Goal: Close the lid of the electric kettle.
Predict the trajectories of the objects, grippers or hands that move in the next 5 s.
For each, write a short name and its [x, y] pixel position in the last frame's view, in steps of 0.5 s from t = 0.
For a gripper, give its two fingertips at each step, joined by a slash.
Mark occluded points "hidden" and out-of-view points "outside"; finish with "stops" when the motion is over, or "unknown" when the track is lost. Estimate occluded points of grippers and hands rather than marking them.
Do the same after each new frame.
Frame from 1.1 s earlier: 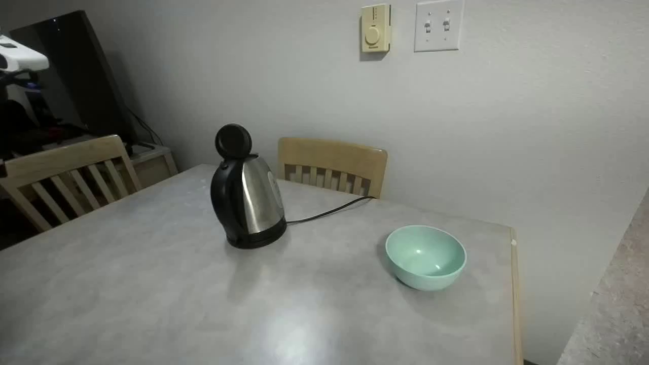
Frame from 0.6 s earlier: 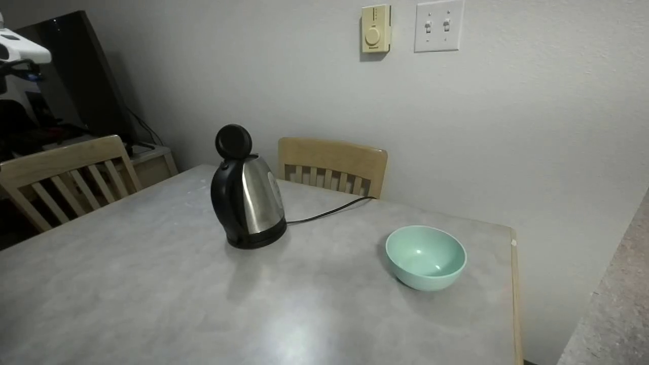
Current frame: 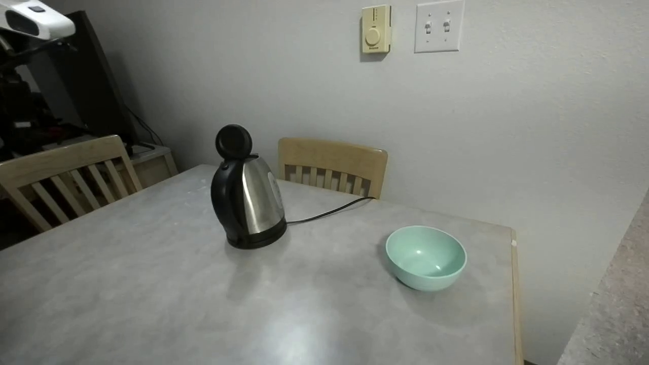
round black kettle lid: [233, 142] [233, 142] [233, 142] [233, 142] [233, 142] [233, 142] [233, 142] [236, 145] [240, 155] [241, 156] [244, 159]
gripper: [23, 135]/[3, 109] [64, 147]/[38, 135] [140, 113]/[106, 115] [168, 105]/[136, 109] [203, 115]/[183, 117] [215, 120]/[212, 120] [227, 121]/[226, 122] [229, 143]/[228, 143] [233, 152]/[233, 152] [239, 150]/[238, 150] [244, 157]/[244, 157]

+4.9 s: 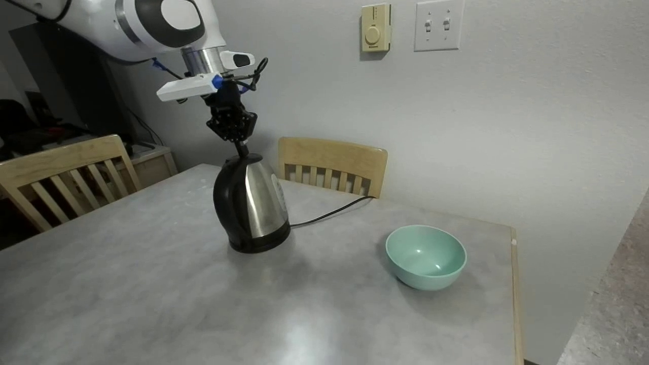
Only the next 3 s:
gripper: [244, 156]/[244, 156] [241, 158]/[241, 158] [233, 135]/[233, 135] [232, 120]/[231, 120] [231, 119]/[217, 122] [204, 120]/[181, 118] [181, 113]/[161, 110]

